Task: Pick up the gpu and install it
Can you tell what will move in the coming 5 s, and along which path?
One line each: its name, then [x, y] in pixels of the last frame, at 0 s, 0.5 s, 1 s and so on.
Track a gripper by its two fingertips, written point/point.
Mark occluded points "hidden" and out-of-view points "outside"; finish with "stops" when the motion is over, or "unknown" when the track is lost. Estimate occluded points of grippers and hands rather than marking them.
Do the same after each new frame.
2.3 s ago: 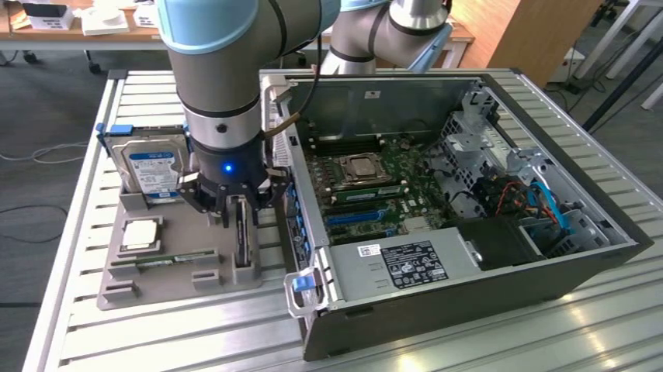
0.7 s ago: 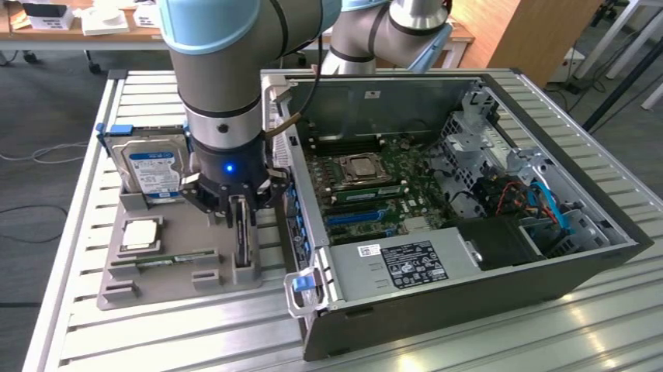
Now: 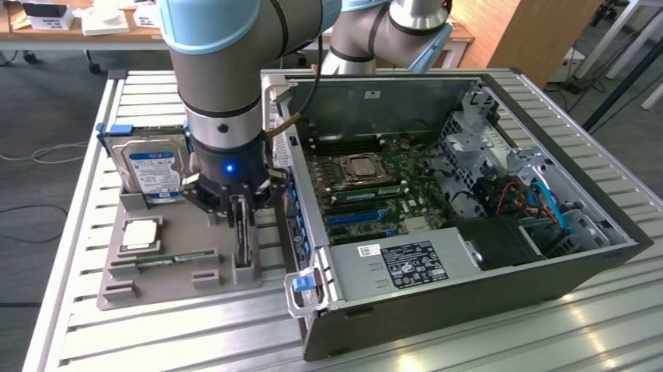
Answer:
graphics card: [241, 227] [242, 227] [243, 227] [243, 227] [243, 227] [243, 227] [243, 225] [243, 222] [243, 218] [242, 213] [240, 206]
gripper: [252, 222]/[232, 223] [248, 222]/[236, 223] [248, 222]/[236, 223] [248, 222]/[236, 223] [249, 222]/[237, 223] [249, 222]/[237, 223] [249, 222]/[237, 223] [249, 219]/[236, 220] [248, 213]/[236, 214] [248, 207]/[235, 208] [247, 199]/[234, 200]

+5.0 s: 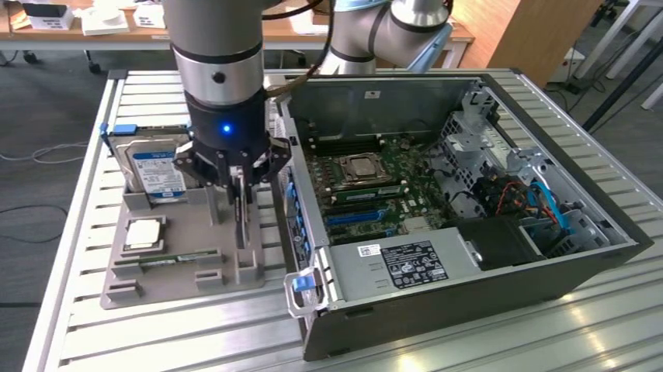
graphics card: [240, 206] [240, 196] [239, 185] [237, 173] [236, 158] [234, 143] [233, 129] [235, 116] [248, 115] [262, 113] [277, 111]
gripper: [247, 199]/[234, 200] [246, 190]/[233, 191] [245, 179]/[231, 180] [244, 166]/[230, 167] [243, 153]/[228, 153] [242, 138]/[226, 139] [241, 122]/[224, 122] [240, 108]/[222, 109] [240, 105]/[222, 105] [266, 102]/[249, 103] [282, 102]/[265, 102]

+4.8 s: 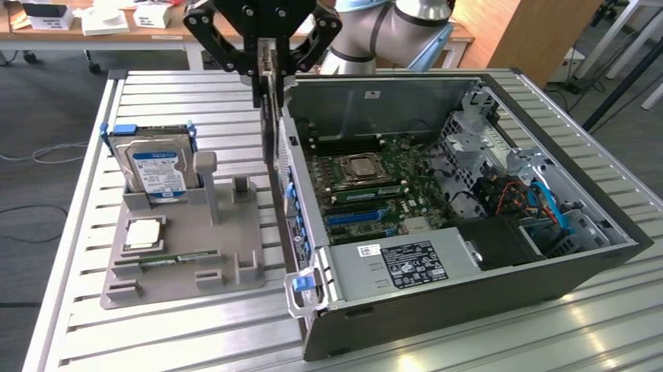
graphics card: [270, 112] [287, 109] [303, 108] [319, 107] [335, 107] [351, 106] [366, 105] [381, 104] [396, 104] [408, 102] [418, 101]
gripper: [275, 102]/[259, 102] [291, 101]/[275, 101] [307, 101]/[291, 101] [323, 100]/[307, 100] [339, 99]/[324, 99] [356, 98]/[341, 98] [373, 98]/[358, 98] [388, 97]/[374, 97] [402, 97]/[388, 97] [413, 96]/[399, 96] [423, 96]/[409, 96]

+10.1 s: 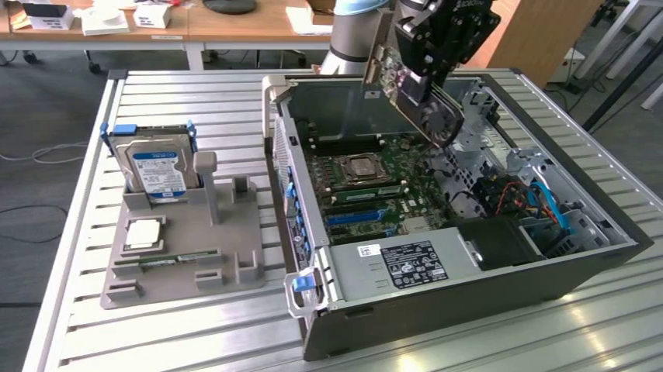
graphics card: [418, 98] [416, 97] [414, 96] [412, 96] [410, 96] [408, 96] [407, 96] [405, 97] stops

